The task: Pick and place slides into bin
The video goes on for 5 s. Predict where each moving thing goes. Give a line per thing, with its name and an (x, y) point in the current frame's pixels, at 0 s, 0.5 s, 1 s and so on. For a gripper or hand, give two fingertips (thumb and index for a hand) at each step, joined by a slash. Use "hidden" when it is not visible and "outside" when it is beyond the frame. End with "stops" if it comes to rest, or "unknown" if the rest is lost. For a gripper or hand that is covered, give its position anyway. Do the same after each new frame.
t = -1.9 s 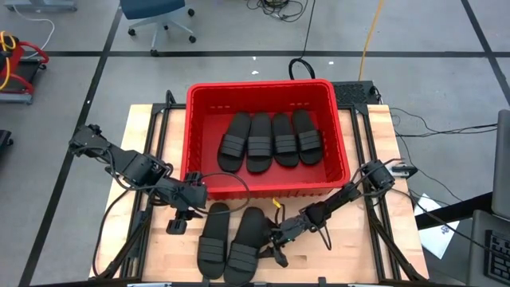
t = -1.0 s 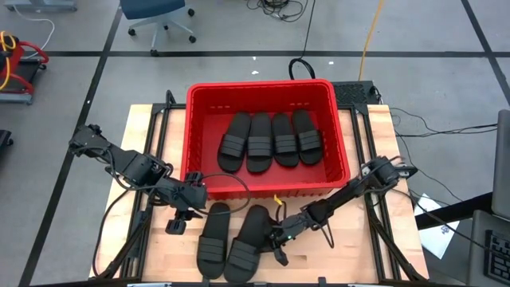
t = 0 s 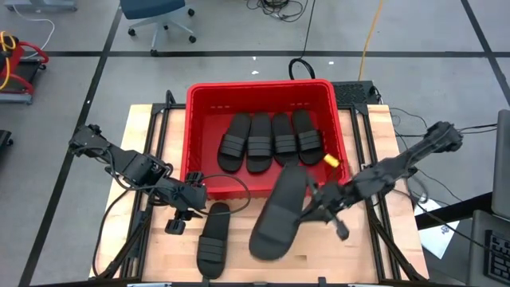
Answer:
black slide sandal: (280, 213) (294, 155) (293, 133) (294, 136) (299, 138) (298, 135) (292, 136) (286, 137) stops
robot's left gripper: (205, 210)/(202, 218) (209, 202)/(207, 210) (216, 186)/(215, 194) (222, 178)/(222, 185) (225, 173)/(226, 180) stops
robot's right gripper: (297, 222)/(297, 222) (305, 157)/(305, 157) (297, 136)/(297, 136) (295, 134)/(295, 134) (310, 146)/(310, 146) (307, 143)/(307, 143) (291, 145)/(291, 145) (291, 143)/(291, 143) (293, 141)/(291, 138) (292, 143)/(288, 134) (293, 137)/(289, 126)

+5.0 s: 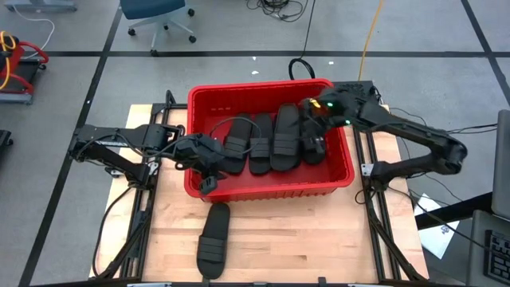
black slide sandal: (214, 242) (214, 242) (214, 242) (214, 242) (214, 242) (214, 243) (214, 243) (213, 243) (212, 246) (212, 250) (206, 256)
robot's left gripper: (225, 170)/(226, 177) (211, 203)/(210, 210) (206, 240)/(205, 247) (204, 236)/(203, 242) (205, 235)/(205, 241) (205, 246)/(204, 252) (204, 246)/(203, 252) (204, 246)/(204, 252) (204, 253)/(204, 253) (206, 258)/(206, 259) (199, 264)/(199, 264)
robot's right gripper: (293, 137)/(289, 126) (308, 162)/(304, 150) (311, 182)/(305, 170) (309, 184)/(304, 172) (309, 184)/(304, 172) (308, 181)/(303, 170) stops

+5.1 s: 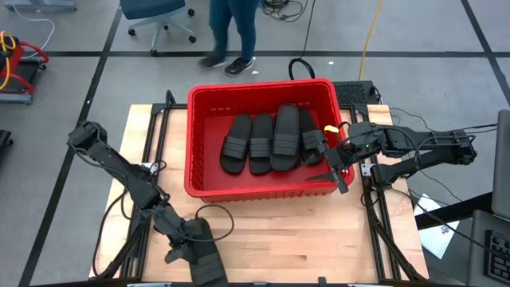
black slide sandal: (205, 257) (203, 237) (201, 216) (217, 174) (233, 146) (246, 140) (252, 142) (256, 140) stops
hand on the left: outside outside (150, 2)/(147, 3) (167, 28)/(164, 33) (191, 45)/(189, 50) (188, 49)/(188, 54) (187, 48)/(188, 54) (181, 45)/(182, 51) (174, 39)/(174, 45) (156, 26)/(155, 31) outside
hand on the right: outside outside (160, 6)/(159, 11) (180, 40)/(180, 47) (202, 56)/(203, 63) (202, 59)/(203, 65) (201, 59)/(202, 65) (194, 56)/(195, 62) (186, 54)/(187, 60) outside outside
robot's left gripper: (197, 266)/(197, 266) (188, 267)/(188, 267) (189, 231)/(189, 231) (208, 182)/(208, 182) (223, 155)/(223, 155) (234, 152)/(234, 152) (242, 148)/(242, 148) (247, 142)/(247, 142) (250, 140)/(250, 141) (252, 133)/(251, 137) (251, 128)/(250, 135)

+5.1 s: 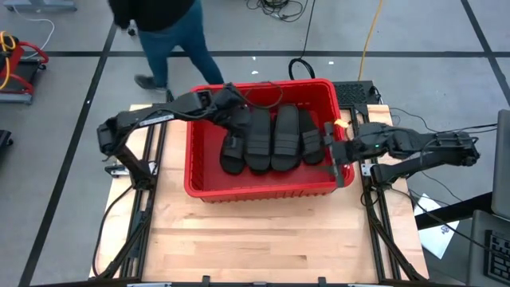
robot's left gripper: (250, 126)/(249, 133) (230, 133)/(229, 134) (208, 153)/(208, 153) (199, 162)/(199, 162) (187, 159)/(187, 159) (184, 162)/(184, 162) (193, 168)/(193, 169) (191, 188)/(191, 188) (189, 194)/(188, 194) (185, 200)/(185, 200) (185, 199)/(185, 200)
robot's right gripper: (305, 167)/(303, 155) (325, 147)/(325, 146) (332, 155)/(332, 155) (335, 163)/(335, 163) (339, 165)/(339, 165) (341, 165)/(341, 165) (338, 173)/(338, 173) (341, 195)/(341, 195) (359, 208)/(359, 208) (368, 214)/(368, 214) (360, 219)/(360, 219)

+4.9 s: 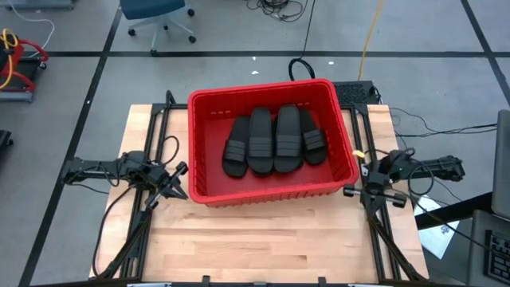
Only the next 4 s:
robot's right gripper: (366, 218)/(366, 218) (351, 219)/(351, 219) stops

